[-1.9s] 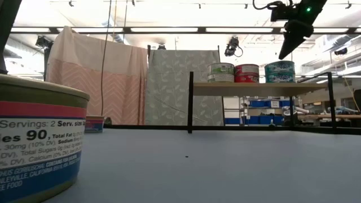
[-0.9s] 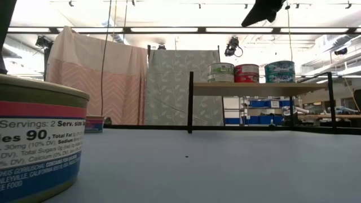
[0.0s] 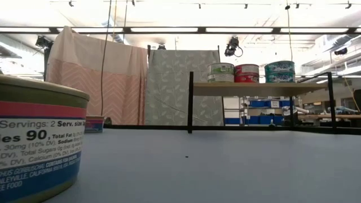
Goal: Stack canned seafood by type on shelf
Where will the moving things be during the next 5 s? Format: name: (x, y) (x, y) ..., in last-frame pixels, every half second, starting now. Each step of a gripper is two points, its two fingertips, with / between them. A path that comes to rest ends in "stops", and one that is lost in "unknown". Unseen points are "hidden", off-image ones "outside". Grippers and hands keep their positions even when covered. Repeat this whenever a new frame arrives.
robot's left gripper: outside outside (90, 2)/(90, 1) (93, 6)/(93, 5) (92, 1)/(92, 1) outside outside outside stops
robot's right gripper: outside outside (276, 5)/(276, 5) (254, 26)/(254, 27) (202, 1)/(202, 1) (196, 17)/(196, 17) (181, 45)/(181, 45) (172, 63)/(173, 64) (193, 56)/(193, 56) (168, 43)/(168, 43) (158, 57)/(158, 57)

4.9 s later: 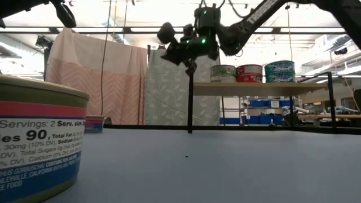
robot's right gripper: (161, 54)/(161, 54) (161, 54)/(161, 54) (172, 60)/(172, 60) (182, 61)/(182, 61) (187, 61)/(187, 61) (192, 61)/(192, 61) (201, 60)/(201, 60) (204, 58)/(204, 58) (203, 56)/(203, 56) (205, 48)/(205, 48) outside

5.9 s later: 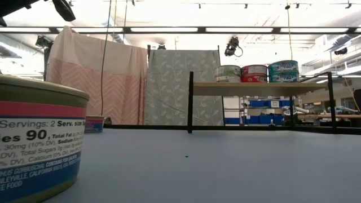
teal-label can: (283, 67) (283, 67) (283, 67) (283, 67) (283, 67) (284, 67) (290, 68) (295, 69) stops
teal-label can: (284, 77) (284, 77) (284, 77) (284, 77) (284, 77) (285, 78) (290, 78) (296, 79) stops
robot's right gripper: outside (279, 34)/(279, 34) (279, 63)/(279, 63) (264, 71)/(264, 71) (265, 73)/(265, 73) (269, 75)/(269, 75) (275, 74)/(275, 74) (285, 75)/(285, 75) (264, 58)/(264, 58) (232, 39)/(232, 39) (197, 61)/(197, 61)

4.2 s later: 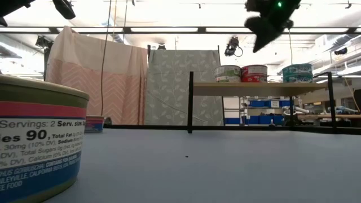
robot's right gripper: (256, 53)/(256, 53) (221, 43)/(221, 43) (190, 67)/(190, 67) (194, 61)/(194, 61) (209, 62)/(209, 62) (193, 69)/(193, 69) (198, 73)/(198, 73) (203, 71)/(203, 71) (209, 68)/(209, 68) (216, 65)/(216, 65) (204, 66)/(204, 66)

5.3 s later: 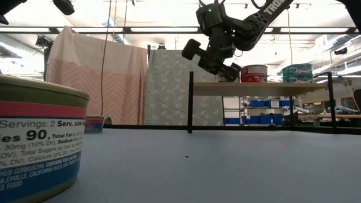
green-label can: (229, 71) (232, 72) (235, 73) stops
red-label can: (254, 70) (258, 69) (262, 69) (262, 69) (262, 69) (262, 69) (262, 69) (262, 69) (262, 69) (263, 70) (266, 70)
red-label can: (254, 79) (258, 79) (262, 79) (262, 79) (262, 79) (262, 79) (262, 79) (262, 79) (262, 79) (263, 79) (266, 79)
robot's right gripper: (208, 69)/(208, 69) (216, 70)/(216, 70) (223, 67)/(223, 67) (222, 67)/(222, 67) (224, 67)/(224, 67) (224, 58)/(224, 58) outside (215, 37)/(215, 37) (241, 67)/(241, 67) (246, 71)/(246, 71) (251, 71)/(251, 71)

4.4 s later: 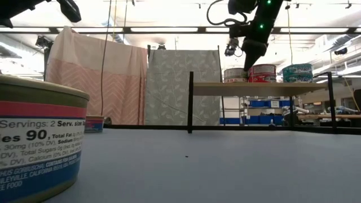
robot's right gripper: (245, 70)/(245, 70) (251, 72)/(251, 72) (257, 72)/(257, 72) (242, 68)/(242, 68) (208, 58)/(208, 58) (209, 29)/(209, 29) (217, 56)/(217, 56) (218, 67)/(218, 67) (227, 76)/(227, 76) (227, 82)/(227, 82) (230, 82)/(230, 82)

